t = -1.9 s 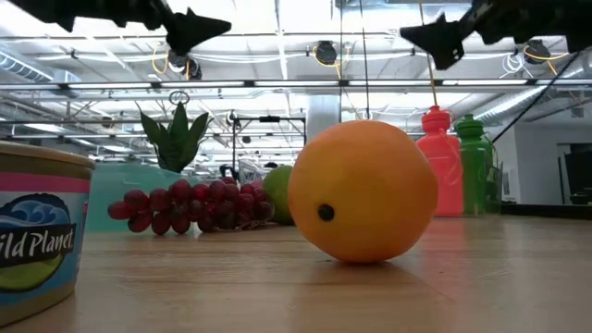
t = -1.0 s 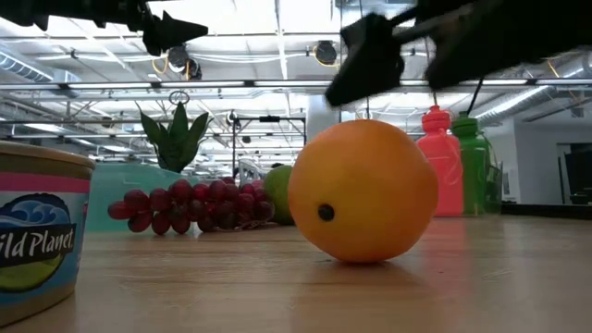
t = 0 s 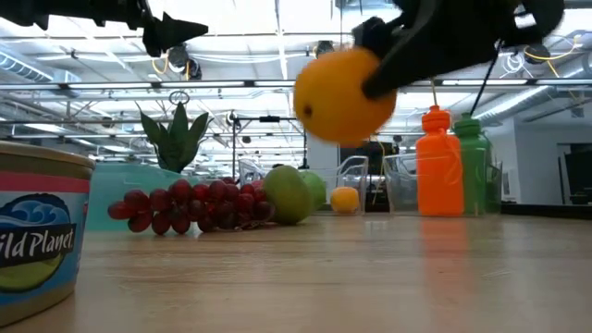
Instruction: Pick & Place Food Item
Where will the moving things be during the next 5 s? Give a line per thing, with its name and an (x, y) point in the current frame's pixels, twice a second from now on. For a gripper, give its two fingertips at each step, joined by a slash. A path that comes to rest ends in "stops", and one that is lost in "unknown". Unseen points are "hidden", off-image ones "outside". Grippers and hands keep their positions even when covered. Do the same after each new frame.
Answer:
large orange: (345, 97) (357, 67) (351, 60) (351, 56) (351, 50) (352, 44) (341, 28) (319, 1) (292, 16) (291, 1) hidden
robot's left gripper: (210, 26)/outside (227, 43)/outside (268, 76)/(275, 24) (329, 57)/outside (343, 65)/(358, 8) (345, 57)/(355, 16) (339, 25)/outside outside (289, 4)/(297, 13) outside outside
robot's right gripper: (355, 144)/(326, 137) (356, 102)/(359, 92) (347, 90)/(354, 76) (348, 87)/(354, 73) (348, 78)/(354, 64) (348, 78)/(355, 64) (359, 73)/(370, 61) (407, 34)/(400, 46) (431, 50)/(425, 66) (474, 25)/(441, 52) (455, 45)/(431, 69)

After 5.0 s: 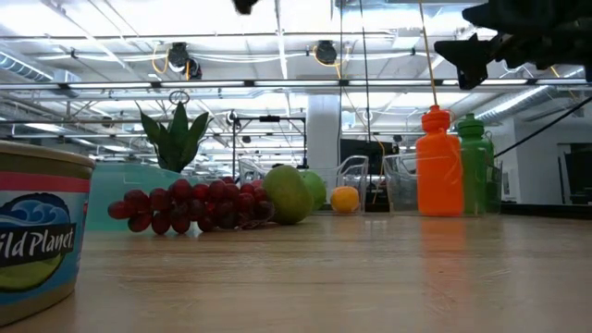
large orange: hidden hidden hidden (285, 105) (282, 146) hidden hidden hidden hidden hidden hidden
robot's left gripper: outside outside outside (275, 106)/(294, 95) (272, 147)/(295, 135) (271, 156)/(298, 144) (286, 119)/(304, 99) (261, 67)/(264, 36) (200, 45)/(188, 10) (189, 55)/(173, 10) (184, 56)/outside
robot's right gripper: (455, 45)/(431, 69) (454, 47)/(430, 71) (454, 47)/(430, 71) (454, 49)/(430, 72) (448, 54)/(427, 76) (448, 54)/(427, 77) (448, 57)/(427, 79) (448, 57)/(427, 79) (448, 53)/(427, 75) (436, 49)/(416, 72) (421, 60)/(401, 81)

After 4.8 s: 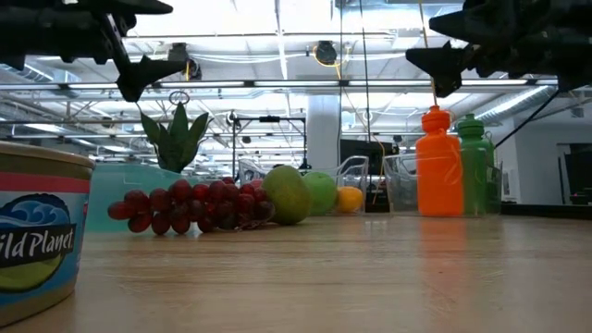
yellow-green pear: (286, 195) (286, 195) (286, 195) (282, 195) (258, 194) (218, 195) (216, 196) (215, 196) (212, 193) stops
robot's left gripper: (188, 62)/(173, 8) (176, 56)/outside (178, 59)/(155, 1) (176, 67)/(154, 11) (176, 67)/(154, 12) (183, 89)/(173, 43) (212, 118)/(233, 90) (223, 162)/(251, 155) (209, 181)/(237, 183) (195, 187)/(222, 189) (196, 200)/(222, 207)
robot's right gripper: (421, 55)/(401, 78) (393, 94)/(384, 112) (321, 141)/(319, 146) (284, 205)/(289, 193) (276, 209)/(286, 193) (271, 177)/(280, 166) (306, 113)/(317, 106) (316, 104)/(325, 101) stops

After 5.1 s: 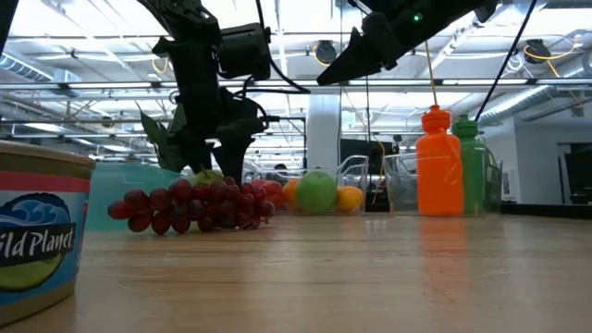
yellow-green pear: (210, 195) (215, 189) (236, 160) (268, 133) (301, 116) (323, 136) (335, 157) (339, 167) stops
robot's left gripper: (197, 201)/(220, 207) (212, 193)/(233, 197) (234, 148)/(255, 143) (264, 129)/(282, 122) (294, 99)/(312, 87) (312, 131)/(329, 119) (328, 154)/(350, 144) (327, 153)/(351, 142) (298, 79)/(311, 55) (200, 129)/(201, 102) (198, 181)/(208, 166)
robot's right gripper: (318, 107)/(326, 103) (320, 111)/(327, 106) (331, 97)/(337, 94) (369, 65)/(369, 73) (394, 58)/(388, 72) (396, 45)/(388, 62) (398, 50)/(390, 66) stops

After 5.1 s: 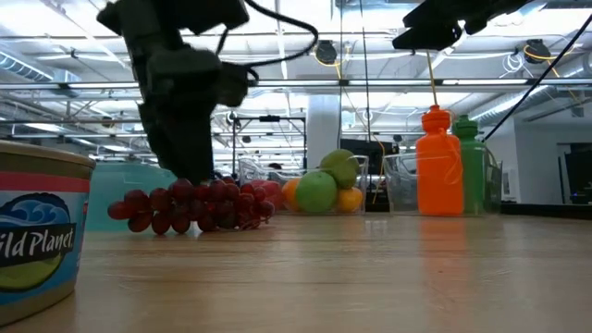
bunch of red grapes: (193, 206) (193, 205) (203, 204) (214, 191) (256, 144) (272, 108) (278, 132) (284, 144) (286, 161) (286, 176) (286, 182)
robot's left gripper: (202, 191)/(213, 177) (206, 227)/(214, 229) (207, 230)/(211, 231) (227, 218)/(229, 218) (278, 159)/(278, 158) (297, 90)/(297, 90) (296, 131)/(296, 130) (301, 143)/(302, 142) (303, 161)/(305, 160) (301, 161)/(311, 155) (290, 133)/(310, 117)
robot's right gripper: (399, 52)/(391, 68) (398, 59)/(389, 72) (398, 59)/(389, 72) (398, 58)/(389, 72) (398, 59)/(389, 72) (409, 41)/(397, 58) stops

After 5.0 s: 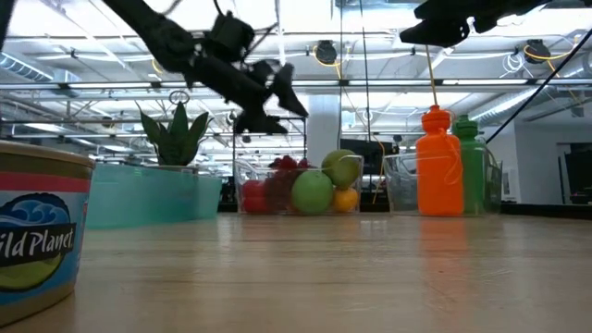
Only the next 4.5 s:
robot's left gripper: (290, 133)/(310, 117) (199, 93)/(204, 69) (105, 155)/(115, 144) (117, 181)/(123, 157) (180, 103)/(169, 52) outside (117, 7)/outside outside outside outside
robot's right gripper: (410, 44)/(398, 61) (411, 46)/(398, 63) (409, 41)/(397, 59) (409, 41)/(397, 60) (412, 36)/(398, 60) (420, 15)/(395, 48) stops

